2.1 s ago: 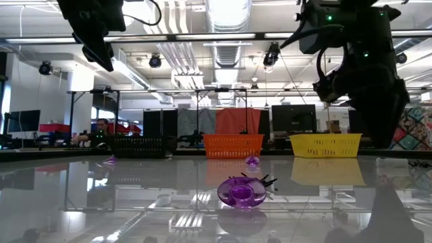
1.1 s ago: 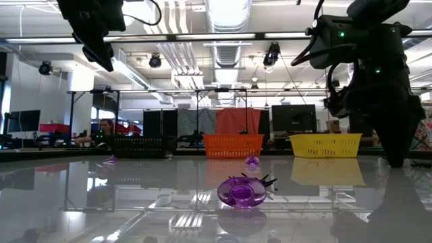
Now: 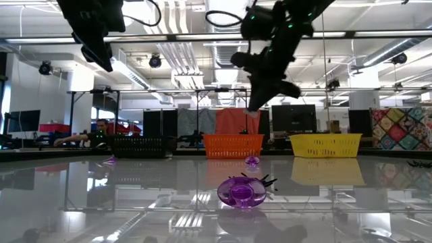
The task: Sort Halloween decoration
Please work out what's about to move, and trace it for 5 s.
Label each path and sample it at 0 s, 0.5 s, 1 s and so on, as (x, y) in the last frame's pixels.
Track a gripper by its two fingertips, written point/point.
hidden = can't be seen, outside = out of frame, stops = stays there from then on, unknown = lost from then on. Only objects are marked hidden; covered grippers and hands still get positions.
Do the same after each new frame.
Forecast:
small white decoration: (251, 113) (244, 133) hidden hidden hidden hidden hidden hidden hidden hidden hidden
robot's left gripper: (110, 71)/(108, 64) (107, 71)/(106, 65) (98, 74)/(97, 67) (88, 79)/(87, 71) (49, 84)/(42, 73) outside outside outside outside outside outside
robot's right gripper: (252, 112)/(252, 112) (245, 132)/(246, 132) (243, 126)/(245, 127) (240, 120)/(246, 122) (251, 94)/(258, 98) (266, 77)/(273, 82) (267, 66)/(275, 73) (269, 60)/(278, 68) (270, 55)/(280, 64) stops

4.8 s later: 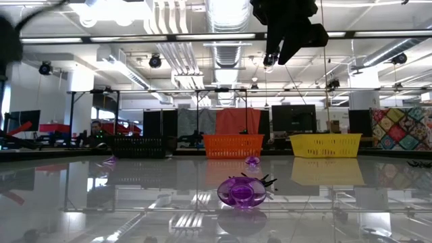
black toy spider: hidden hidden hidden hidden hidden hidden (121, 101) (132, 116) (140, 123) hidden hidden
robot's left gripper: outside outside outside outside outside (58, 92)/(58, 92) (116, 102)/(116, 102) (131, 116)/(131, 116) (138, 122)/(139, 122) (136, 119)/(137, 119) (131, 107)/(131, 106)
robot's right gripper: (270, 55)/(280, 64) (270, 57)/(280, 65) (252, 34)/(262, 48) outside/(212, 14) (205, 27)/(213, 46) (209, 36)/(218, 53) (214, 67)/(223, 77) (219, 81)/(227, 89) (241, 98)/(247, 103) (270, 108)/(276, 109) (286, 97)/(294, 99)

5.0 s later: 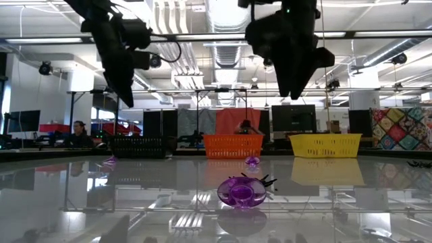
robot's left gripper: (131, 107)/(131, 106) (127, 90)/(126, 89) (125, 81)/(124, 79) stops
robot's right gripper: (286, 97)/(294, 99) (275, 72)/(287, 80) (346, 80)/(369, 84) outside outside outside outside outside outside outside outside

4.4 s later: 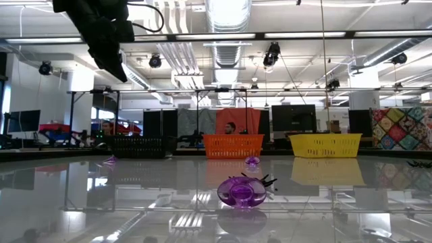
translucent purple toy: hidden hidden hidden (313, 87) (316, 106) (319, 123) (321, 128) hidden hidden hidden hidden
robot's left gripper: (125, 81)/(124, 79) (126, 81)/(125, 79) (128, 80)/(127, 78) (128, 83)/(128, 82) (127, 84)/(128, 82) (127, 84)/(128, 82) (128, 83)/(129, 82) (128, 83)/(129, 82) (120, 85)/(121, 82) (122, 74)/(121, 70) (128, 75)/(125, 69)
robot's right gripper: outside outside (349, 99)/(349, 99) (312, 86)/(312, 86) (318, 100)/(318, 100) (321, 123)/(321, 123) (321, 130)/(322, 129) (321, 129)/(325, 128) (318, 123)/(324, 123) (309, 114)/(317, 115) (307, 108)/(316, 109)

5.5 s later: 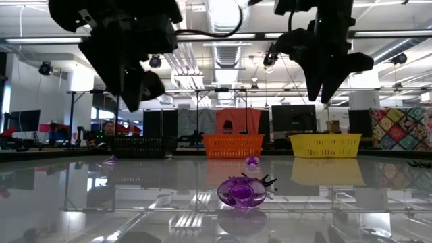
black toy spider: (253, 184) (252, 180) (251, 177) (255, 180) (263, 186) (263, 186) (263, 186) (264, 186) (269, 184) (253, 174) (203, 155)
robot's left gripper: (131, 109)/(117, 95) (172, 130)/(156, 121) (222, 149)/(207, 142) (241, 185)/(227, 185) (244, 185)/(230, 186) (242, 181)/(226, 182) (258, 166)/(242, 169) (258, 192)/(241, 197) (247, 215)/(242, 218) (236, 182)/(236, 182) (181, 155)/(181, 155)
robot's right gripper: (313, 101)/(323, 103) (326, 102)/(336, 103) (326, 102)/(336, 103) (331, 100)/(341, 101) (333, 99)/(343, 100) (333, 99)/(344, 100) (331, 99)/(342, 100) (331, 99)/(342, 100) (331, 99)/(342, 100) (332, 99)/(343, 100) (339, 100)/(349, 100)

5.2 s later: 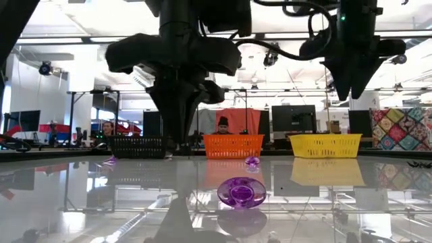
black toy spider: (184, 147) (180, 118) hidden hidden hidden hidden hidden hidden hidden hidden hidden
translucent purple toy: (252, 161) (252, 161) (252, 161) (252, 161) (252, 161) (252, 161) (252, 161) (253, 161) (254, 160) (261, 149) (282, 124)
robot's left gripper: (178, 143)/(178, 143) (178, 112)/(178, 112) (162, 111)/(162, 111) (151, 125)/(151, 125) (149, 129)/(149, 128) (144, 114)/(144, 112) (142, 80)/(142, 77) (140, 81)/(139, 78) (129, 98)/(128, 96) (126, 101)/(124, 98) (125, 98)/(124, 95)
robot's right gripper: (345, 100)/(355, 98) (354, 106)/(364, 103) (356, 114)/(365, 112) (351, 114)/(359, 112) (320, 112)/(325, 113) (283, 106)/(286, 111) (258, 140)/(261, 140) (254, 159)/(256, 159) (255, 161)/(256, 161) (259, 147)/(259, 147) (293, 123)/(293, 123)

